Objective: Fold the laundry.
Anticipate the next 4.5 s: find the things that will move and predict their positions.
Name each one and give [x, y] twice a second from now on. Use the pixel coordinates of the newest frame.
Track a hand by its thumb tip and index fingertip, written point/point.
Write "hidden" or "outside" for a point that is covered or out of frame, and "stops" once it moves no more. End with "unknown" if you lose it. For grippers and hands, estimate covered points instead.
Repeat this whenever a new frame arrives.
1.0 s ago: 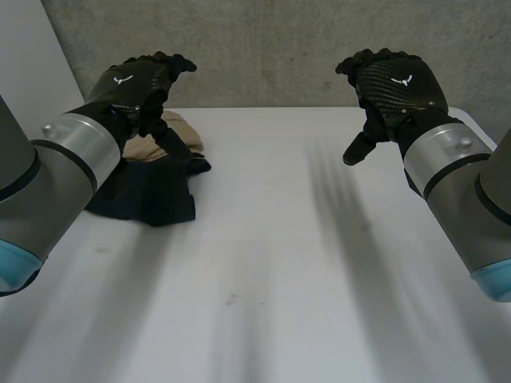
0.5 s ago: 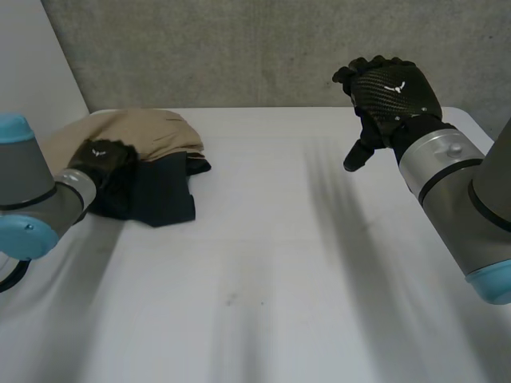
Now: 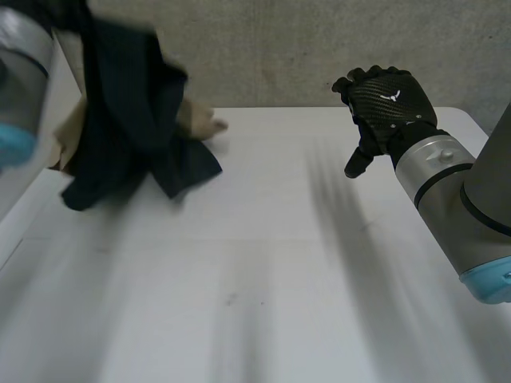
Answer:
dark navy shorts: [132, 120] [167, 162] [203, 204] [238, 246] [238, 254] [252, 257] [273, 255] [236, 219] [285, 219] [294, 220]
tan shorts: [120, 112] [127, 158] [135, 205] [142, 251] [128, 176] [68, 195] [68, 190] stops
left robot hand: [86, 32]/[88, 16] [113, 91]/[118, 64] [140, 149]/[149, 112] [167, 208]/[179, 160] [100, 130]/[96, 100] [99, 157]/[101, 89] [172, 252]/[203, 197] [152, 172]/[161, 140] [325, 208]/[361, 124] [240, 182]/[264, 97]
right robot hand: [348, 175]/[333, 89] [322, 206]/[300, 129] [296, 236]/[266, 169] [270, 267]/[233, 209] [291, 231]/[274, 195] [321, 238]/[303, 210] [366, 227]/[351, 191] [398, 228]/[371, 154] [416, 214]/[399, 137] [387, 235]/[366, 158]

